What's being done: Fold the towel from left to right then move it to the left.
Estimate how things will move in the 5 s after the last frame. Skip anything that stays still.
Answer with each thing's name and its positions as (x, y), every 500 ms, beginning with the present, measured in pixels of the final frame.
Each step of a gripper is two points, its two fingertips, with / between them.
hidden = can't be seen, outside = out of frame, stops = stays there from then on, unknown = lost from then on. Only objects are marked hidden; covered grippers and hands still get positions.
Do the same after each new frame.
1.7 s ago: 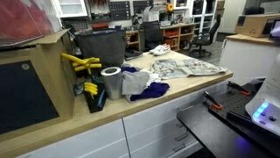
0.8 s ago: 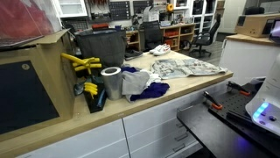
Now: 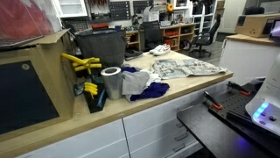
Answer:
gripper: (206, 15)/(196, 13) (195, 22)/(185, 20) (182, 29)/(172, 29) (171, 41)/(161, 42) (164, 49)/(155, 51) (160, 53)/(150, 56) (158, 56)/(149, 58) (158, 56)/(149, 59) (157, 59)/(147, 61) (158, 64)/(148, 66) (155, 67)/(150, 67)

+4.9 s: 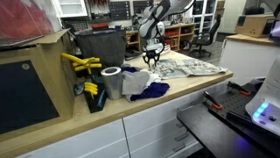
gripper: (155, 66)/(150, 67) (152, 67)/(152, 67) (150, 65)/(150, 65) (145, 64)/(145, 64) (138, 62)/(138, 62) (140, 56)/(140, 56) (151, 52)/(151, 52) (161, 49)/(161, 49) (171, 48)/(170, 48) (178, 48)/(178, 48) (184, 46)/(183, 46)

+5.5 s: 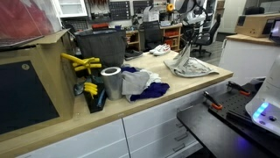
gripper: (190, 46)/(190, 46) (193, 46)/(193, 46) (196, 46)/(195, 46) (199, 44)/(192, 46) (192, 46)/(181, 49) (189, 56)/(178, 59) (193, 61)/(181, 64) (194, 64)/(183, 68) (193, 67)/(186, 70) (191, 69)/(191, 69) (193, 66)/(193, 66)

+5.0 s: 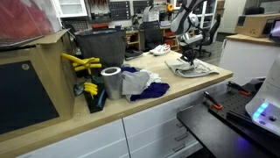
gripper: (193, 66)/(193, 66) (200, 63)/(200, 63) (209, 62)/(208, 62) (216, 63)/(216, 63) (220, 63)/(217, 66) (221, 59)/(212, 66) (220, 56)/(210, 64) (211, 52)/(203, 59) (205, 50)/(198, 57) (199, 56)/(193, 61) (194, 63)/(192, 64)

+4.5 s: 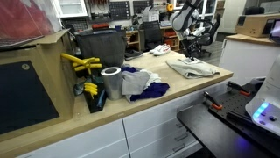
patterned beige towel: (192, 68) (192, 68) (192, 68) (192, 68) (191, 69) (187, 71) (182, 73) (180, 74) stops
gripper: (199, 56)/(193, 61) (194, 62)/(192, 64) (186, 70)/(185, 70) (185, 71)/(184, 71) (182, 72)/(182, 72) (176, 74)/(176, 74) (171, 77)/(171, 77) (170, 77)/(170, 77) (169, 71)/(169, 71) (173, 62)/(173, 62) (180, 60)/(180, 61)

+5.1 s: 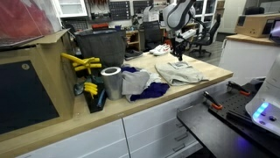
gripper: (181, 60)/(180, 61) (185, 59)/(180, 63) (187, 57)/(179, 63) (188, 59)/(180, 65) (187, 60)/(179, 66) (185, 61)/(177, 67) (184, 62)/(177, 68) (186, 61)/(178, 67) (184, 63)/(176, 69) (184, 63)/(176, 69) (184, 61)/(178, 67)

